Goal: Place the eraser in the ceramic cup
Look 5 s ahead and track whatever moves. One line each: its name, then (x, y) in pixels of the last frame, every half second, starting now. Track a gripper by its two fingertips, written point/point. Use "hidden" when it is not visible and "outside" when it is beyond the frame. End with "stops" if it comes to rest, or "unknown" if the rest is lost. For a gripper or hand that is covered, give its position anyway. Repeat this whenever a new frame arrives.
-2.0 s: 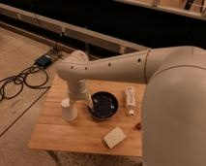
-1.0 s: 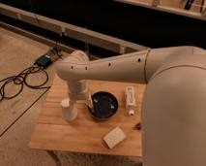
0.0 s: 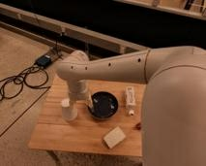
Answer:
white cup: (69, 110) (69, 110) (69, 110) (69, 110) (67, 109) (66, 107) stops
robot's right gripper: (73, 109)/(93, 107) (73, 109)/(93, 107) (71, 109)/(91, 107) (64, 110)/(83, 106) (62, 108)/(81, 105) (58, 106)/(77, 102) (53, 102)/(71, 97) (54, 102)/(72, 97) (56, 104)/(73, 98) (58, 106)/(75, 100) (60, 106)/(74, 101)

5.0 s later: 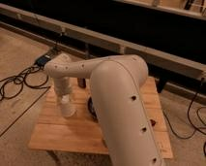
white cup: (67, 106) (69, 107) (69, 105) (69, 94) (71, 84) (74, 76) (75, 70) (80, 70) (83, 71) stops
robot's right gripper: (60, 106)/(74, 101) (67, 104)/(70, 103) (67, 102)/(68, 102) (67, 92)/(68, 92) (69, 81)/(71, 80) (72, 73)/(73, 72) (73, 67)/(74, 67) (77, 65)/(78, 65) (83, 68)/(84, 68) stops

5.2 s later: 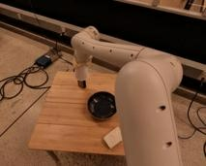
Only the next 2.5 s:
white cup: (81, 72) (82, 73) (82, 76) (82, 80) (82, 84) (82, 84)
robot's right gripper: (82, 67)/(83, 67) (81, 68)/(83, 68) (82, 71)/(83, 70) (83, 75)/(84, 75) (77, 80)/(87, 76) (73, 83)/(89, 75)

